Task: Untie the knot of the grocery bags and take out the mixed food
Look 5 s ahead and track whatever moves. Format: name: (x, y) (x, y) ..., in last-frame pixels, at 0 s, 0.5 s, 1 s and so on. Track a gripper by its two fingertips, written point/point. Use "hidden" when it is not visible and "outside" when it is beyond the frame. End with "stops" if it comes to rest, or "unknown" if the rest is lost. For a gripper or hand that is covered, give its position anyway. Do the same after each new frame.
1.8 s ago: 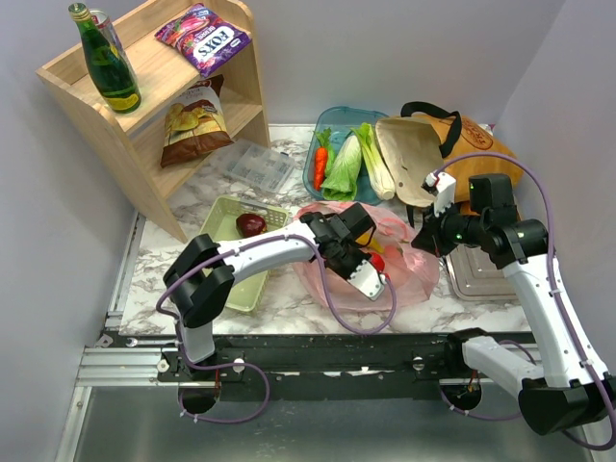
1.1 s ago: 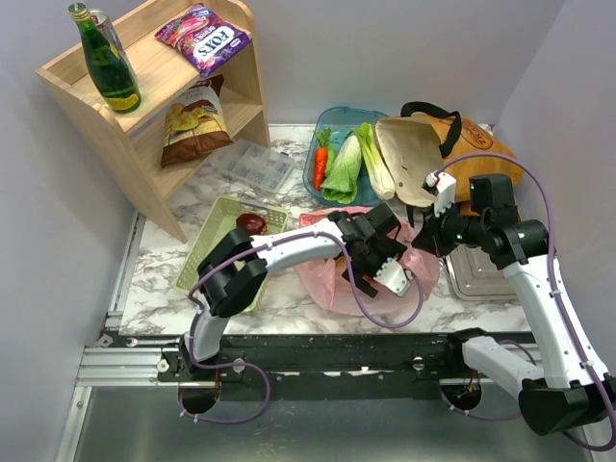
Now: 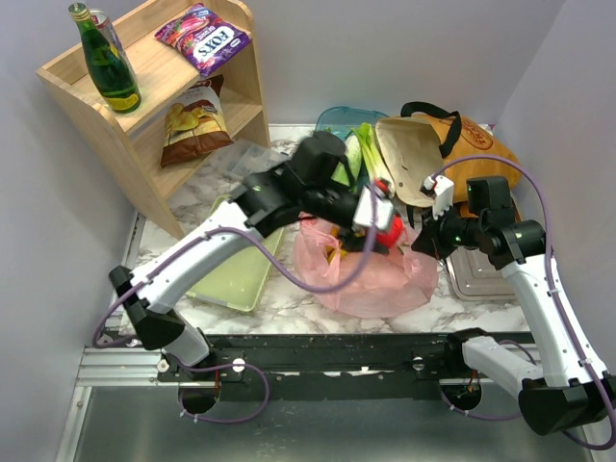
pink plastic bag: (365, 265) (363, 261) (361, 260) (360, 259) (357, 258) (353, 251) (354, 248) (354, 248) (354, 247) (353, 251) (352, 262)
bright red fruit: (388, 229) (244, 231) (231, 242) (223, 251) (218, 257) stops
orange fruit: (335, 235) (332, 235) hidden hidden hidden hidden hidden hidden hidden hidden (357, 225)
robot's left gripper: (399, 222)/(390, 251) (252, 232)/(262, 248) (224, 232)/(242, 255) (328, 188)/(329, 221) (336, 258)/(334, 269) (329, 224)/(330, 240) (356, 235)/(350, 250) (340, 211)/(336, 228) (340, 213)/(332, 238) (333, 233)/(325, 253) (361, 226)/(357, 251)
robot's right gripper: (413, 245)/(413, 245) (404, 245)/(405, 245) (398, 246)/(398, 246) (397, 244)/(397, 244) (398, 243)/(398, 243) (399, 243)/(399, 243) (398, 243)/(399, 243) (399, 240)/(399, 240) stops

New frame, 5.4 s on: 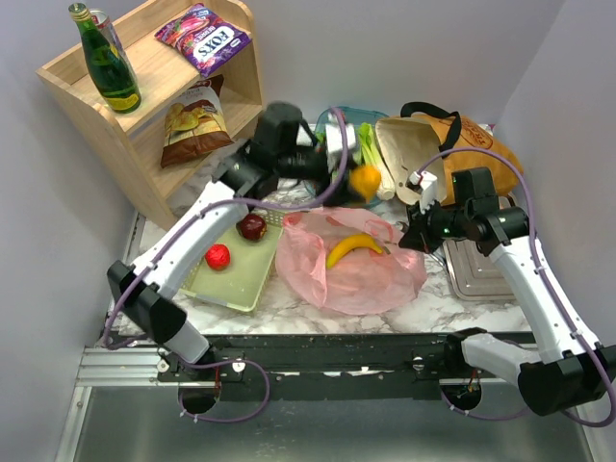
orange fruit: (364, 180) hidden hidden (336, 134) stops
yellow banana: (354, 247) (354, 248) (354, 248) (354, 248) (354, 248) hidden (364, 251) (363, 253) hidden (317, 235) (273, 194)
robot's left gripper: (362, 173)/(366, 199) (337, 135)/(349, 152) (332, 105)/(350, 131) (331, 110)/(346, 141) (360, 256)/(355, 276) (349, 247)/(353, 267) (344, 242)/(350, 261) (342, 243)/(345, 252) (324, 222)/(328, 232) (287, 222)/(290, 234) (250, 204)/(257, 210)

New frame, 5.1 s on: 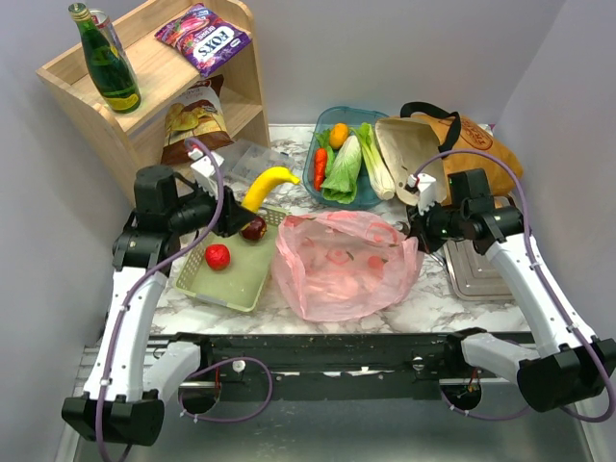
pink plastic bag: (346, 265) (350, 267) (353, 269) (354, 270) (354, 270) (354, 271) (354, 273) (351, 276) (348, 282) (344, 287) (344, 290)
yellow banana: (267, 189) (247, 220) (243, 244) (243, 268) (246, 274) stops
mustard tote bag: (446, 159) (446, 159) (446, 159) (446, 159) (446, 159) (450, 155) (456, 145) (451, 164) (438, 206) (424, 247) (401, 266)
orange snack packet: hidden hidden hidden hidden hidden (461, 149) (467, 136) hidden hidden hidden (407, 270)
robot's left gripper: (248, 207)/(256, 213) (228, 244)/(236, 246) (221, 257)/(230, 259) (206, 251)/(235, 264) (206, 222)/(236, 239) (219, 207)/(249, 224) (231, 202)/(260, 219) (260, 192)/(284, 219) (308, 216)/(312, 255) (308, 233)/(312, 273) (315, 217)/(309, 270)
robot's right gripper: (405, 243)/(405, 243) (411, 243)/(418, 236) (429, 222)/(455, 202) (430, 163)/(463, 147) (428, 143)/(460, 124) (485, 117)/(486, 116) (510, 73)/(511, 72) (522, 45)/(523, 44) (483, 87)/(484, 86) (458, 143)/(459, 143) (423, 208)/(424, 207)

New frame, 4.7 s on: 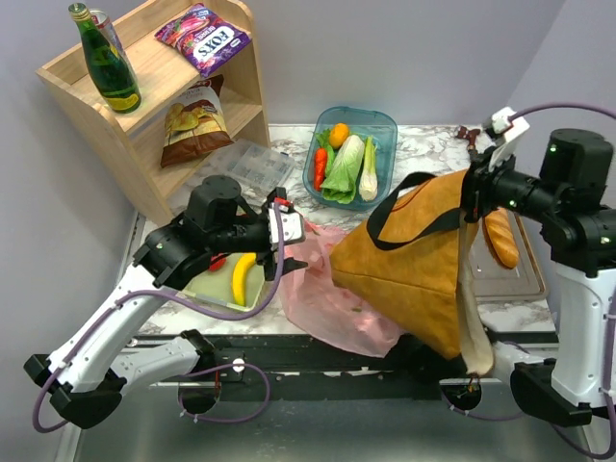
pink plastic bag: (343, 289) (345, 291) (329, 289) (323, 277) (318, 255) (313, 241) (312, 244) stops
mustard tote bag: (419, 264) (389, 268) (380, 271) (384, 267) (380, 268) (378, 270) (379, 272) (381, 272) stops
orange snack packet: hidden (407, 270) hidden (398, 262) (397, 268) stops
robot's left gripper: (304, 220)/(309, 265) (357, 234)/(335, 287) (412, 264)/(400, 282) (360, 272)/(359, 274) (348, 264)/(342, 281) (384, 285)/(363, 310) (401, 284)/(376, 304) (412, 263)/(386, 281) (393, 273)/(392, 274) (377, 259)/(375, 262) (391, 259)/(369, 277)
robot's right gripper: (443, 186)/(444, 186) (397, 207)/(397, 206) (386, 196)/(387, 196) (398, 209)/(399, 209) (390, 234)/(391, 233) (388, 236)/(388, 236) (387, 239)/(387, 239) (388, 243)/(389, 243) stops

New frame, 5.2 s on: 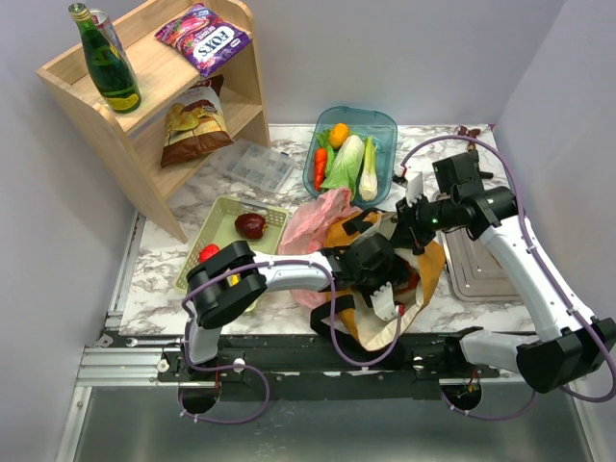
orange snack packet: (394, 270) (385, 268) (377, 266) (347, 192) (316, 98) (265, 19) (152, 5) (140, 19) (160, 43) stops
robot's left gripper: (400, 256)/(377, 274) (398, 257)/(397, 257) (375, 257)/(375, 257) (368, 272)/(367, 272) (351, 207)/(351, 208) (257, 12)/(258, 12) outside (145, 11)/(146, 12) (146, 19)/(180, 46) (199, 48)/(236, 81) (357, 236)/(349, 264)

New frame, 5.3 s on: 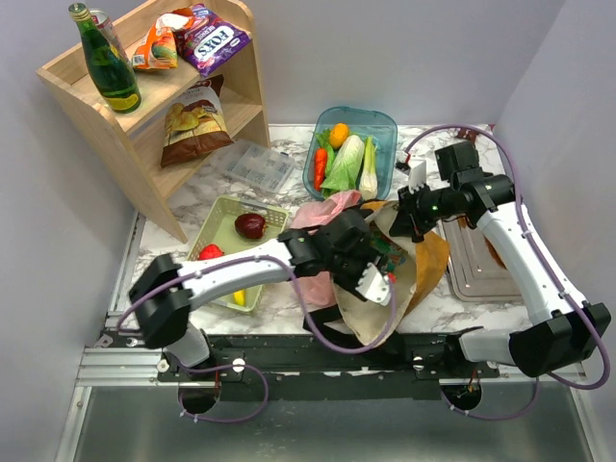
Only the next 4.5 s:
teal candy packet: (384, 252) (384, 260) (383, 268) (379, 270) (368, 264) (359, 255) (354, 253) (351, 253) (355, 253) (357, 253)
robot's left gripper: (377, 263)/(367, 283) (381, 251)/(370, 274) (371, 258)/(370, 259) (361, 275)/(360, 276) (355, 280)/(355, 281) (356, 252)/(356, 252) (354, 247)/(353, 248) (350, 246)/(350, 246) (355, 238)/(355, 239) (339, 232)/(335, 263)
robot's right gripper: (392, 232)/(393, 232) (395, 237)/(395, 237) (396, 236)/(397, 235) (395, 236)/(396, 236) (389, 248)/(404, 234) (391, 245)/(401, 219) (373, 249)/(374, 228) (370, 264)/(375, 234) (369, 257)/(370, 244) (370, 250)/(370, 249)

